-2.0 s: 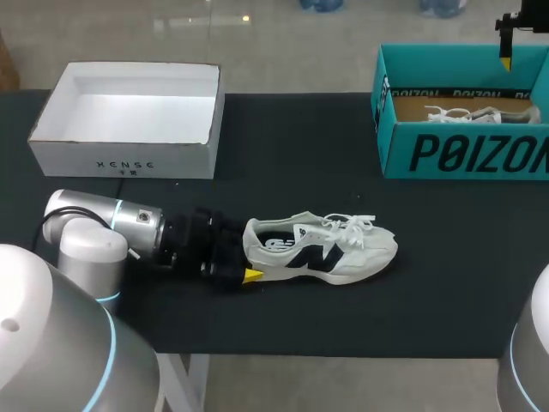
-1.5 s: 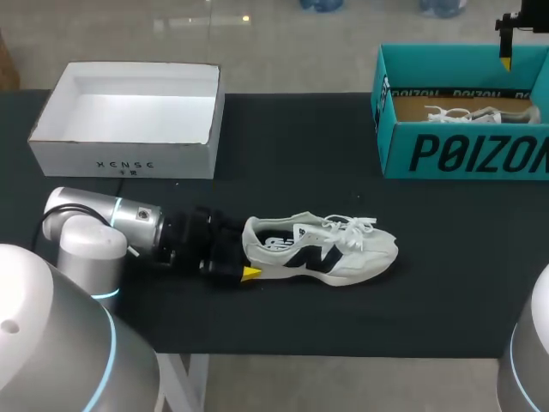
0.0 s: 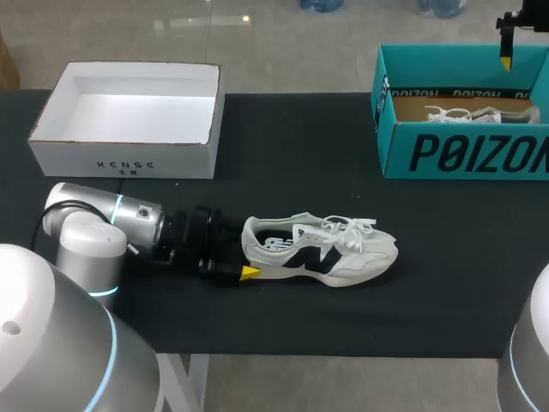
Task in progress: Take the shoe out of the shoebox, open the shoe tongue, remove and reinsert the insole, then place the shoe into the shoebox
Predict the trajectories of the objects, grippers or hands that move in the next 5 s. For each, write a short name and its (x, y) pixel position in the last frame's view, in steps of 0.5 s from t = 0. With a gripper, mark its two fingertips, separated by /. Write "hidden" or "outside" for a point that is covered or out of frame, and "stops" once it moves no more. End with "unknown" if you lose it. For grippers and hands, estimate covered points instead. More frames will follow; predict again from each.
right gripper: (510, 70)/(547, 76) (431, 91)/(481, 97) (368, 115)/(414, 123) (356, 121)/(403, 129) (320, 151)/(367, 160) (298, 175)/(345, 186) (282, 192)/(330, 202) (280, 211)/(327, 215) (281, 230)/(327, 228) (288, 242)/(330, 236) (305, 241)/(335, 238)

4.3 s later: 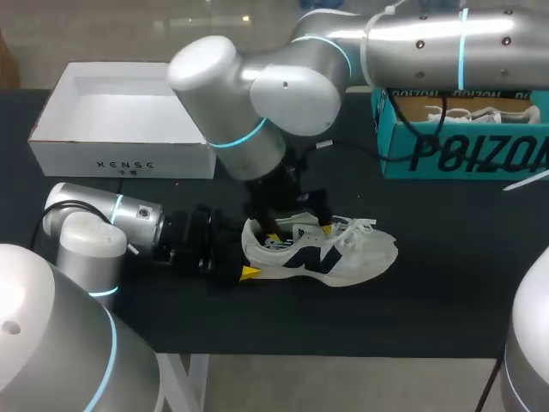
right gripper: (281, 242)/(328, 235) (299, 241)/(333, 237) (316, 241)/(338, 239) (332, 239)/(344, 239) (344, 232)/(350, 232) (344, 230)/(370, 229) (351, 218)/(366, 219) (360, 216)/(366, 217) (347, 217)/(359, 212) (321, 216)/(343, 200) (295, 216)/(327, 188)

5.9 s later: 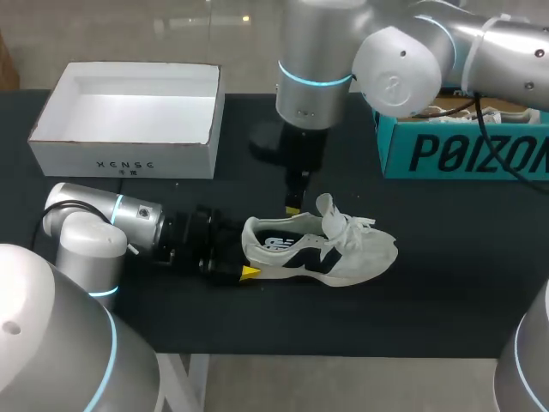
right gripper: (293, 216)/(303, 182) (288, 222)/(298, 188) (297, 234)/(304, 204) (302, 234)/(307, 213) (300, 235)/(303, 214) (298, 239)/(300, 226) (293, 251)/(295, 242) (292, 253)/(294, 245) (292, 254)/(294, 248) (298, 249)/(300, 243) (307, 240)/(309, 234)

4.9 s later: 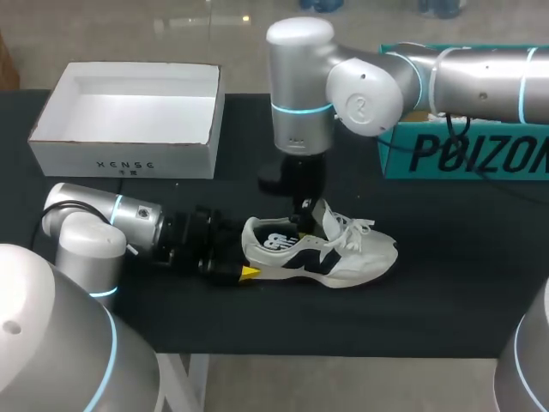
black insole: (317, 251) (320, 246) (310, 240) (300, 225) (291, 200) (281, 176) (283, 133) (284, 119) (284, 112) (285, 105) (281, 118)
right gripper: (305, 240)/(307, 235) (316, 237)/(317, 232) (303, 223)/(305, 219) (293, 204)/(295, 200) (286, 175)/(289, 171) (273, 154)/(276, 150) (272, 114)/(275, 110) (272, 101)/(274, 97) (272, 94)/(274, 91) (272, 88)/(274, 85) (280, 100)/(282, 97)

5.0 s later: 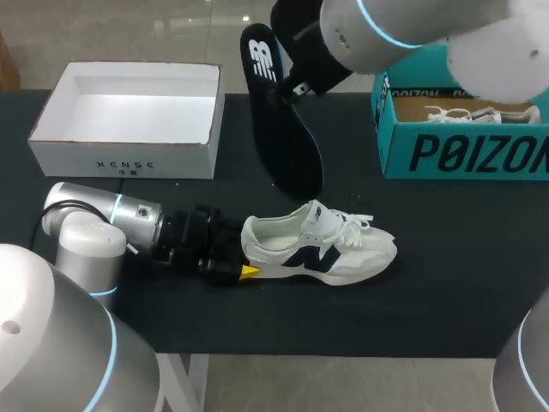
white sneaker: (318, 247) (318, 247) (318, 247) (318, 247) (318, 247) (318, 247) (317, 246) (316, 245) (314, 241) (312, 237) (311, 236)
black insole: (281, 118) (303, 113) (300, 92) (291, 93) (291, 104) (304, 111) stops
left gripper: (261, 270)/(262, 235) (261, 270)/(262, 235) (261, 270)/(262, 235) (261, 270)/(262, 235) (261, 270)/(262, 235) (261, 270)/(262, 235) (259, 272)/(260, 236) (257, 274)/(258, 237) (253, 270)/(257, 229) (250, 265)/(255, 220) (240, 259)/(247, 213)
right gripper: (280, 100)/(282, 97) (309, 94)/(311, 96) (317, 76)/(317, 79) (307, 73)/(308, 76) (305, 83)/(307, 86) (318, 90)/(320, 93) stops

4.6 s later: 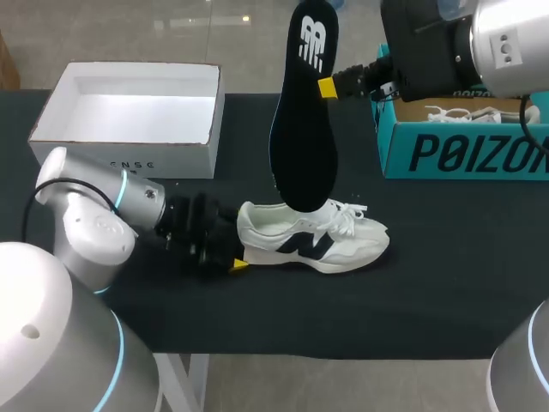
black insole: (305, 108) (305, 108) (305, 108) (306, 108) (308, 109) (311, 109) (325, 110) (341, 110) stops
left gripper: (249, 264)/(255, 219) (238, 258)/(245, 212) (228, 251)/(235, 205) (223, 245)/(231, 200) (226, 240)/(234, 194) (228, 235)/(237, 189) (229, 233)/(238, 187) (230, 232)/(239, 187) (248, 226)/(254, 181) (275, 227)/(281, 183) (280, 231)/(287, 186)
right gripper: (319, 88)/(321, 91) (319, 88)/(321, 91) (319, 88)/(321, 91) (320, 89)/(322, 91) (323, 89)/(325, 92) (326, 90)/(327, 92) (341, 90)/(342, 93) (358, 92)/(359, 94) stops

